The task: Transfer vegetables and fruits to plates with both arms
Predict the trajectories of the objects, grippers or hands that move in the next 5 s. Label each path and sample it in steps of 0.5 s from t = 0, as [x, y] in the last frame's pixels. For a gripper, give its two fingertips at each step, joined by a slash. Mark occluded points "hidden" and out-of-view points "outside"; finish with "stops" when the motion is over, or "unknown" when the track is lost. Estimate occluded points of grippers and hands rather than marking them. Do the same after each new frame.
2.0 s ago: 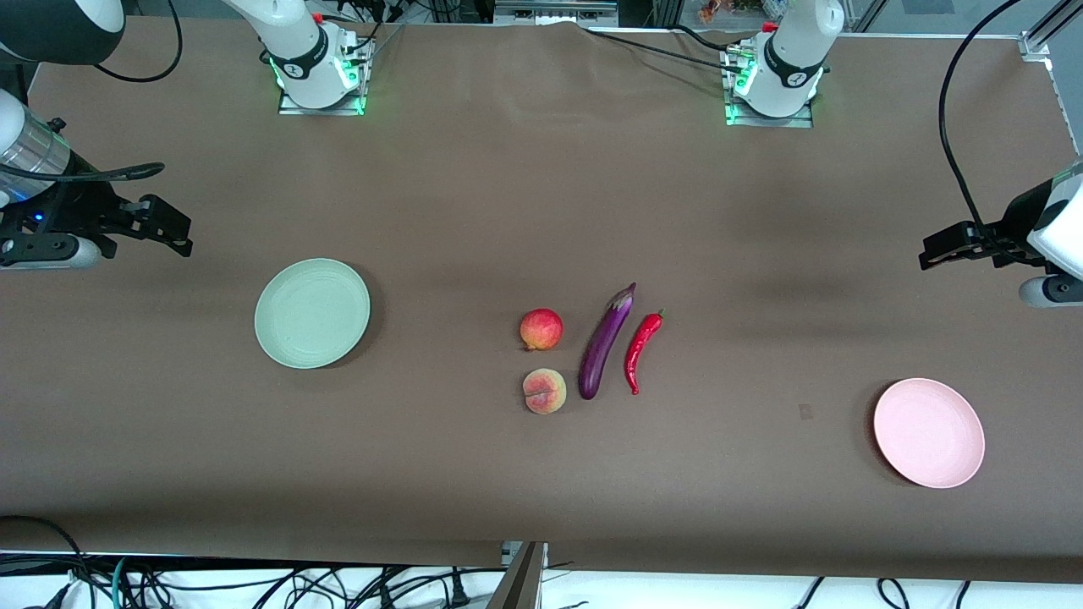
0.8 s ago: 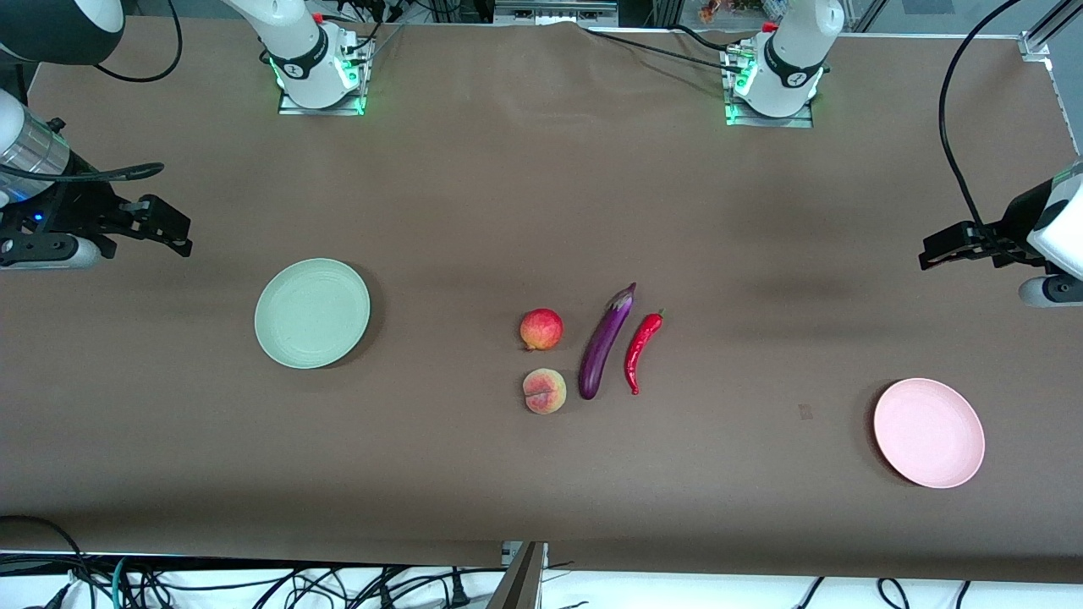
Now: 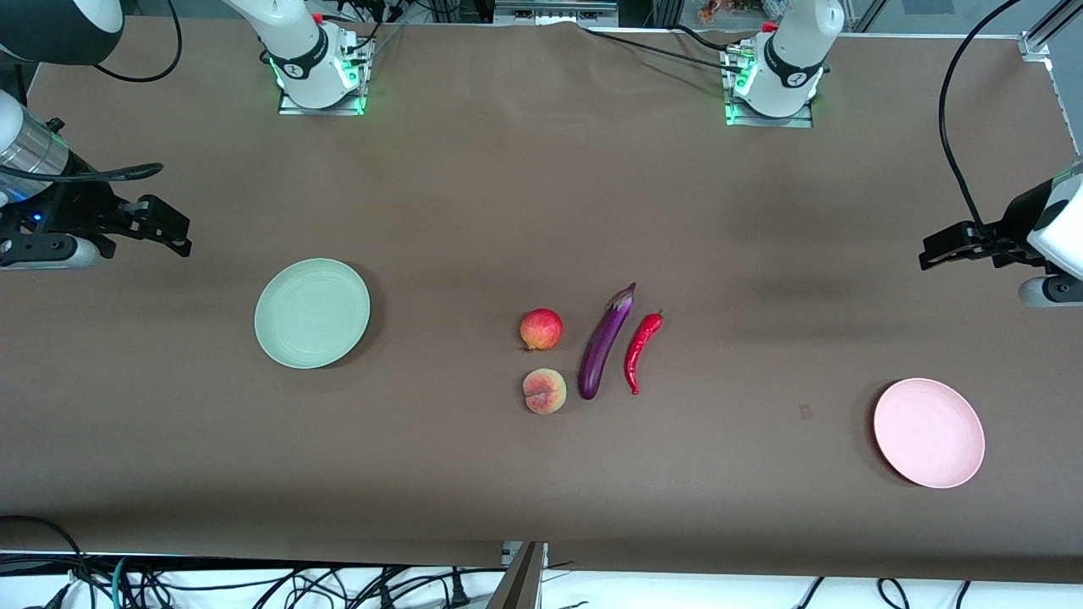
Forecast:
red pomegranate: [541, 330] [541, 330] [541, 330] [541, 330] [541, 330] [541, 330] [541, 330] [541, 330] [538, 330] [536, 330] [512, 332]
red chili pepper: [640, 348] [640, 348] [640, 348] [640, 348] [640, 348] [640, 348] [640, 348] [640, 348] [652, 351] [764, 375] [864, 395]
robot's left gripper: [923, 263]/[990, 260] [920, 263]/[987, 260] [871, 277]/[933, 279] [745, 330]/[798, 338] [665, 354]/[710, 364] [633, 363]/[676, 374] [626, 361]/[668, 372] [614, 349]/[655, 362] [630, 354]/[646, 360] [729, 383]/[740, 386] [849, 405]/[861, 408]
robot's right gripper: [115, 252]/[184, 251] [116, 252]/[184, 251] [119, 252]/[187, 250] [188, 267]/[253, 260] [257, 282]/[311, 274] [380, 300]/[429, 302] [495, 289]/[537, 306] [512, 308]/[550, 326] [516, 323]/[553, 340] [525, 325]/[554, 339] [499, 326]/[528, 341]

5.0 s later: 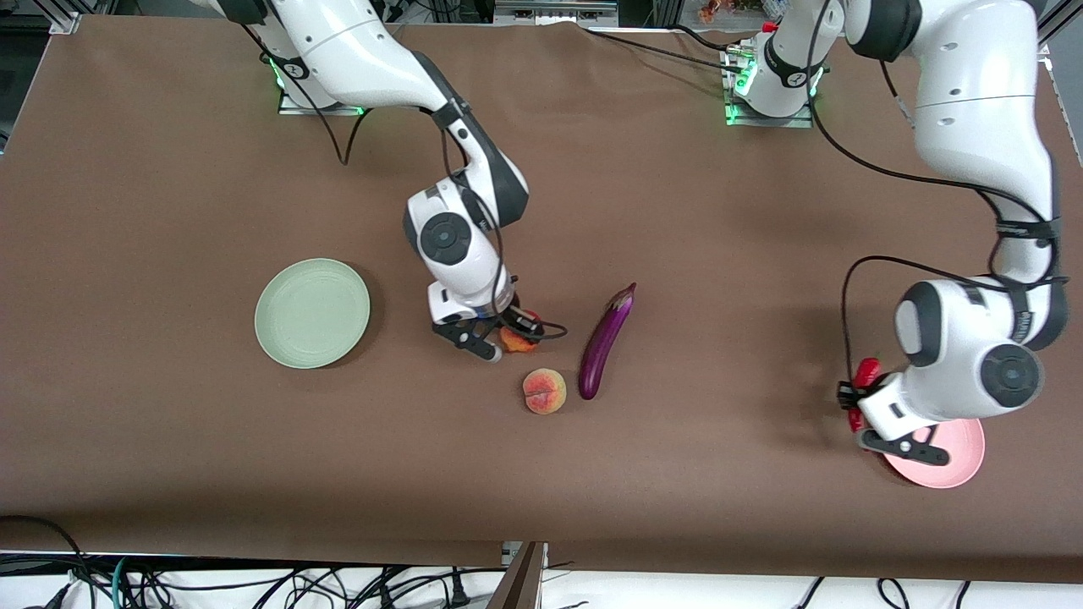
red pomegranate: [520, 332] [405, 334] [302, 329] [279, 324] [269, 321] stops
yellow-pink peach: [543, 391] [543, 391] [543, 391] [543, 391] [543, 391] [543, 391] [543, 391] [544, 392] [544, 392] [500, 379] [385, 348]
purple eggplant: [604, 343] [604, 343] [604, 343] [604, 343] [604, 343] [604, 343] [604, 343] [604, 343] [604, 343] [612, 349] [714, 377]
red chili pepper: [861, 394] [910, 410] [922, 432] [911, 431] stops
robot's left gripper: [844, 405]/[856, 408] [902, 414]/[915, 418] [907, 437]/[920, 441] [892, 436]/[932, 454] [810, 416]/[854, 442] [689, 379]/[725, 405] [636, 341]/[671, 366] [607, 313]/[644, 336] [600, 316]/[637, 339] [600, 329]/[620, 342] [686, 360]/[701, 366]
robot's right gripper: [503, 326]/[532, 340] [393, 333]/[427, 343] [274, 328]/[317, 333] [343, 340]/[388, 358] [438, 389]/[474, 412] [495, 399]/[531, 416] [512, 394]/[548, 407] [520, 388]/[555, 402] [522, 394]/[549, 405] [495, 383]/[526, 395] [335, 356]/[369, 360]

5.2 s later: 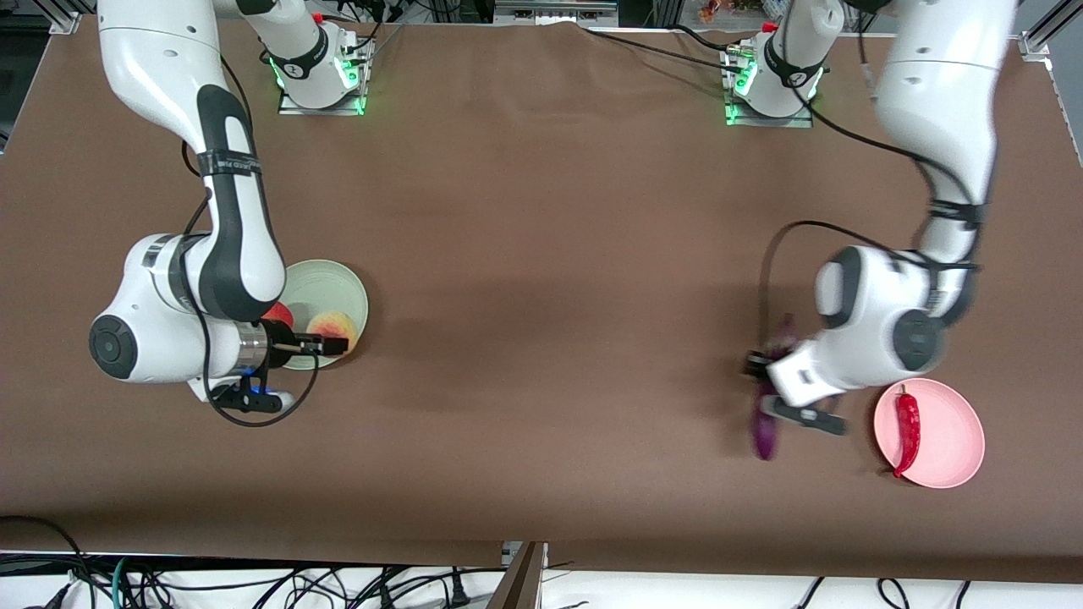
yellow-pink peach: [332, 333] [311, 284] [308, 276] stops
purple eggplant: [772, 392] [911, 408] [941, 419] [950, 429] [947, 433] [939, 433] stops
robot's left gripper: [760, 379]/[769, 383] [896, 396]/[900, 397] [937, 407]/[942, 408] [934, 422]/[947, 425] [930, 418]/[981, 432] [908, 406]/[960, 423] [878, 398]/[931, 408] [897, 357]/[958, 365] [944, 277]/[1018, 287] [923, 222]/[991, 225] [911, 218]/[977, 219]
robot's right gripper: [309, 340]/[343, 343] [289, 316]/[331, 321] [278, 305]/[329, 303] [162, 200]/[226, 192] [154, 199]/[221, 192] [138, 233]/[203, 225] [141, 232]/[206, 224] [130, 234]/[197, 226] [121, 230]/[189, 223] [128, 234]/[196, 226] [129, 240]/[197, 231]

